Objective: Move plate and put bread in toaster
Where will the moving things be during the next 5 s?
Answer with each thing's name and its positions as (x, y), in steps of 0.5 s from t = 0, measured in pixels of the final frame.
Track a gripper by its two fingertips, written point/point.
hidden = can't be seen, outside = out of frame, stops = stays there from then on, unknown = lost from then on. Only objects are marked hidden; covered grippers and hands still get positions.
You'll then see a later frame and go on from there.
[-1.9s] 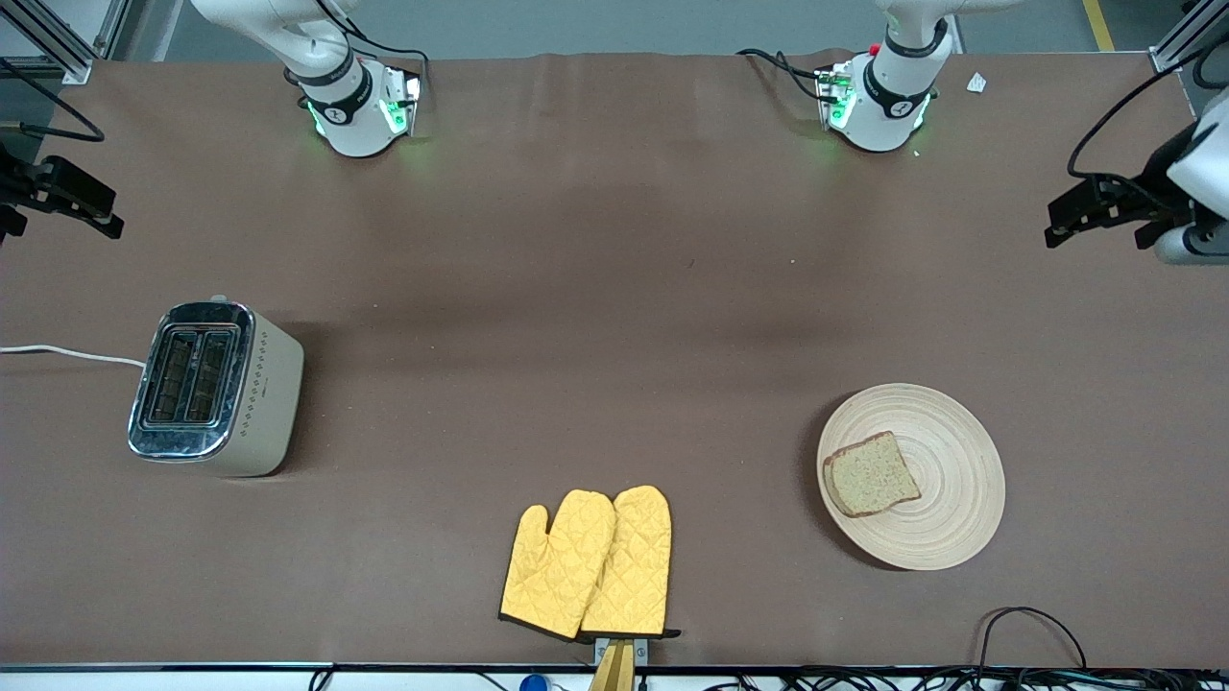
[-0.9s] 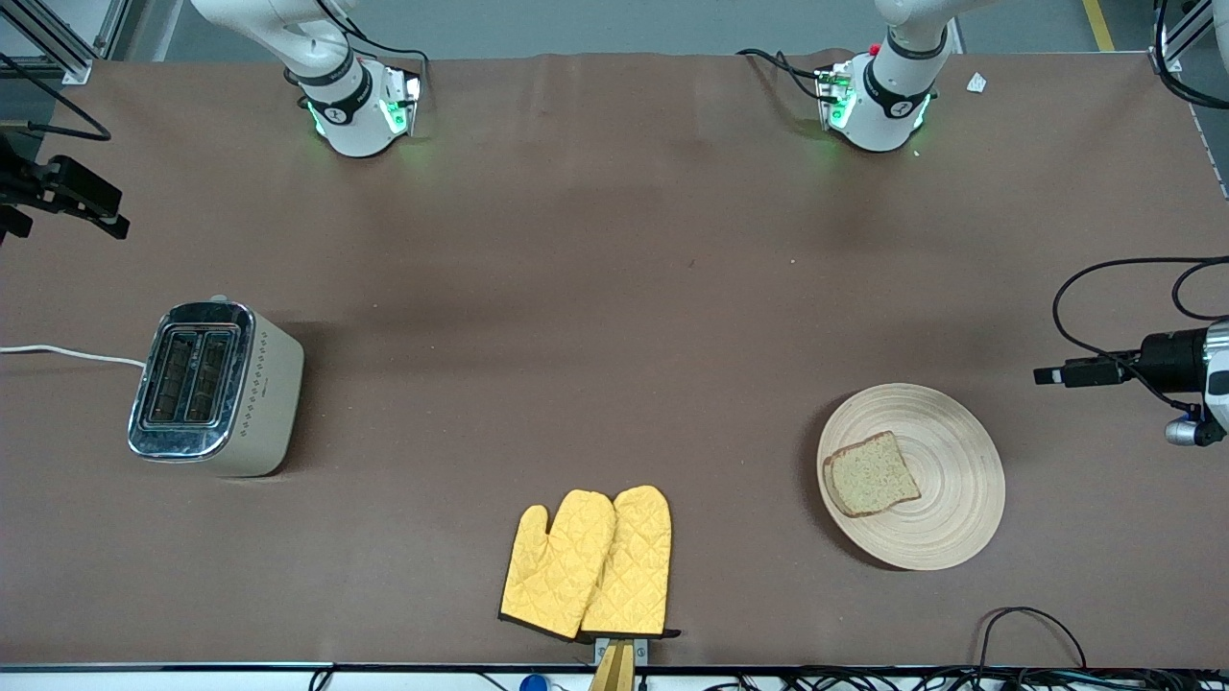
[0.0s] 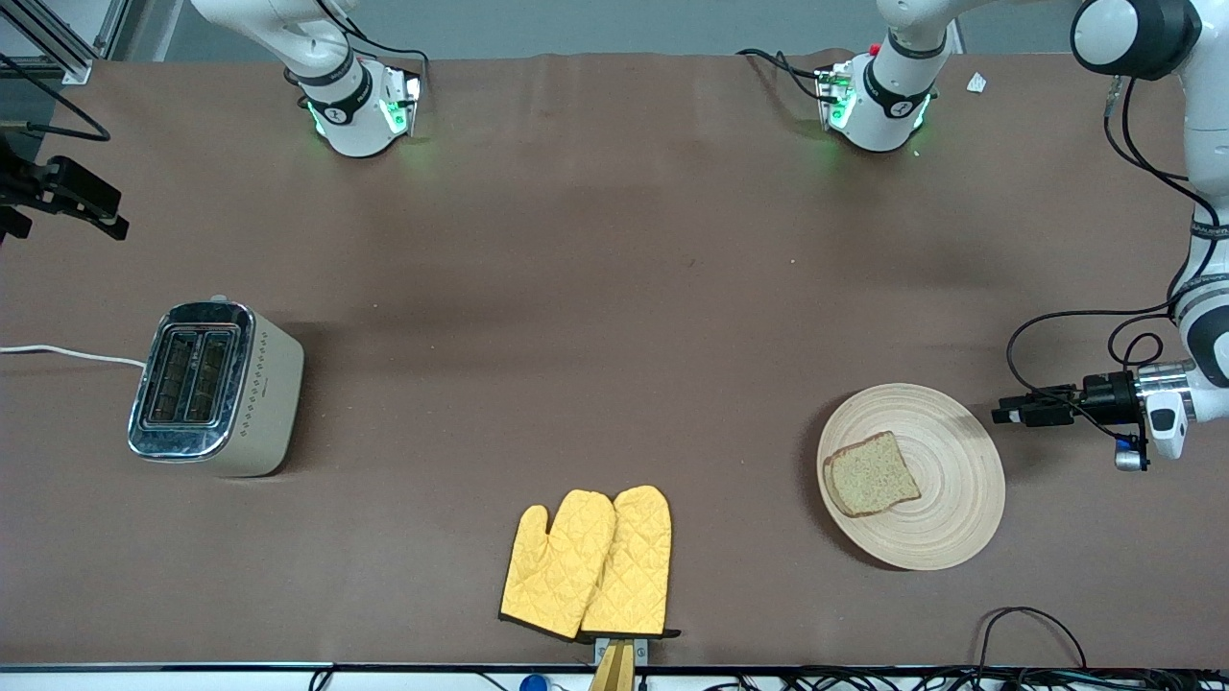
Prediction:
round wooden plate: (910, 476) (910, 476) (910, 476) (910, 476) (912, 480) (900, 483) (814, 448) (728, 414) (646, 381) (606, 363) (596, 369)
slice of bread: (870, 474) (870, 474) (870, 474) (870, 474) (872, 480) (856, 484) (772, 445) (688, 406) (608, 369) (571, 352) (562, 360)
robot's left gripper: (995, 417)/(1001, 406) (982, 436)/(986, 424) (977, 441)/(979, 435) (978, 441)/(979, 438) (980, 442)/(981, 440) (974, 442)/(974, 441) (950, 431)/(951, 431) (852, 409)/(853, 410) (732, 374)/(733, 375) (684, 359)/(686, 360) (671, 365)/(673, 366)
robot's right gripper: (33, 231)/(123, 233) (33, 231)/(123, 233) (33, 231)/(123, 233) (62, 240)/(146, 238) (214, 303)/(283, 299) (321, 355)/(378, 354) (375, 377)/(427, 377) (388, 381)/(439, 381) (387, 381)/(437, 382) (366, 386)/(406, 386) (411, 385)/(454, 383)

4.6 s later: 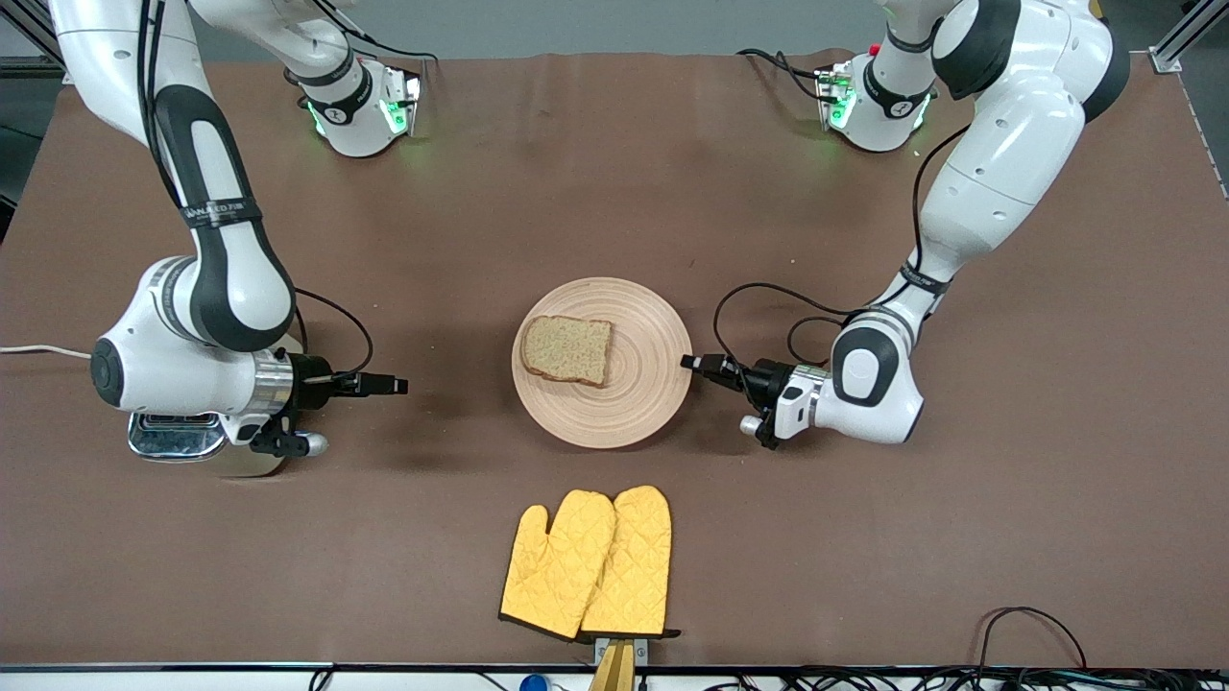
robot's left gripper: (682, 359)/(683, 361) (669, 364)/(671, 366) (662, 371)/(670, 378) (720, 425)/(732, 428) (797, 466)/(816, 454) (853, 444)/(875, 427) (902, 405)/(943, 384) (995, 341)/(1062, 320) (1056, 291)/(1140, 274) (1087, 236)/(1176, 222) (1073, 247)/(1160, 234)
robot's right gripper: (366, 387)/(406, 386) (422, 383)/(467, 381) (453, 363)/(503, 368) (471, 352)/(512, 360) (483, 352)/(515, 358) (491, 349)/(521, 354) (494, 349)/(522, 354) (499, 349)/(526, 354) (506, 351)/(523, 354) stops

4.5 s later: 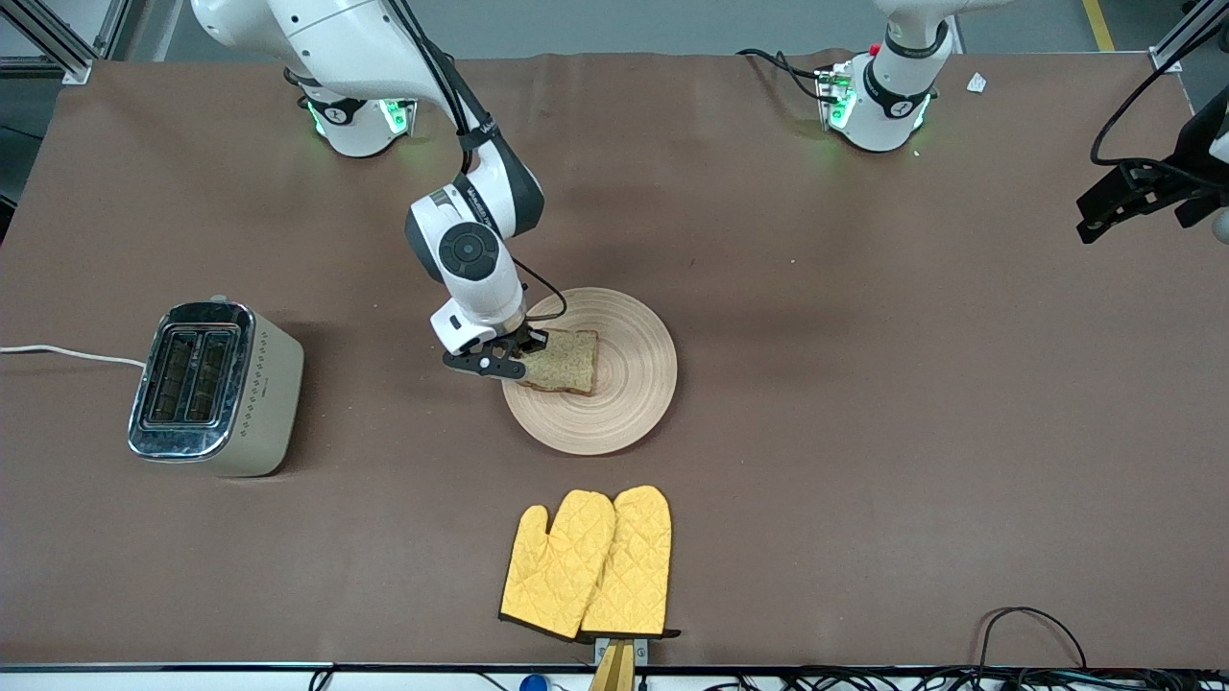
slice of bread: (555, 361) (550, 364) (544, 366) (488, 373) (410, 381) (296, 391) (181, 401) (169, 388) (171, 384) (177, 383) (186, 382)
robot's left gripper: (1087, 236)/(1176, 222) (1073, 246)/(1160, 234) (1073, 256)/(1160, 244) (1068, 268)/(1153, 256) stops
robot's right gripper: (515, 352)/(517, 353) (514, 353)/(516, 353) (511, 356)/(513, 357) (469, 347)/(471, 348) (366, 358)/(369, 358) (250, 365)/(252, 366) (144, 366)/(146, 366) (124, 342)/(126, 343) (127, 340)/(130, 341) stops

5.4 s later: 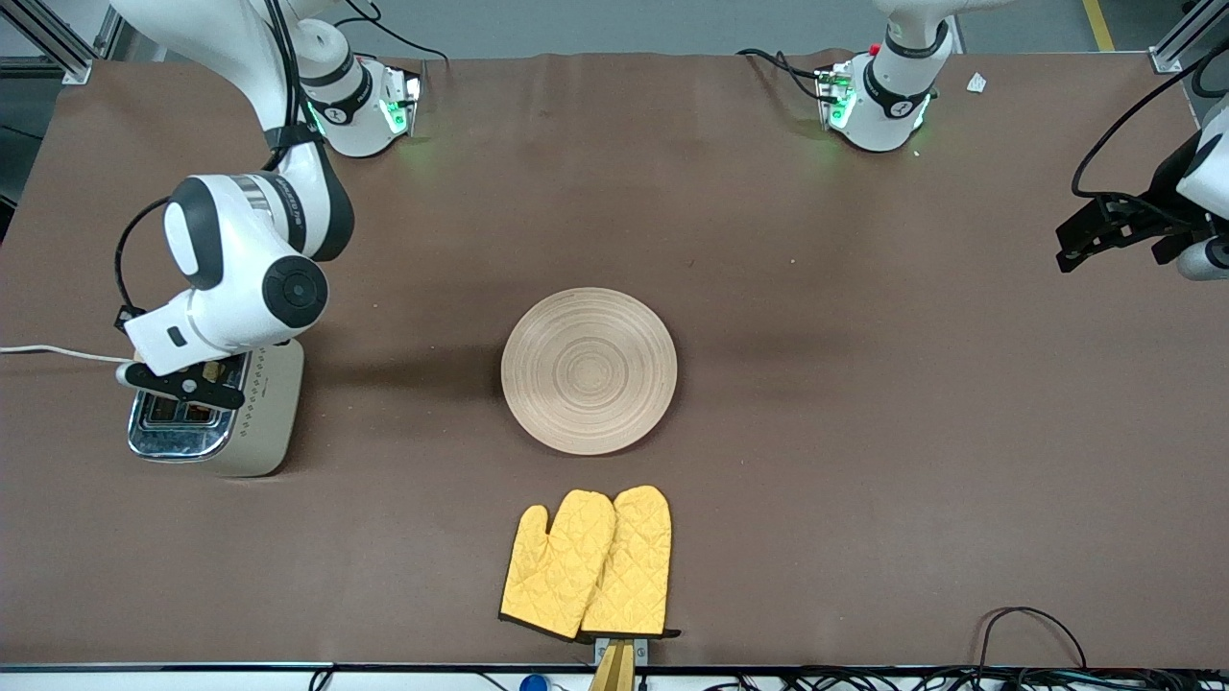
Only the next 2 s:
robot's right gripper: (145, 344)/(147, 344) (153, 350)/(201, 364) (172, 343)/(241, 374) (34, 289)/(114, 310) (33, 285)/(121, 289)

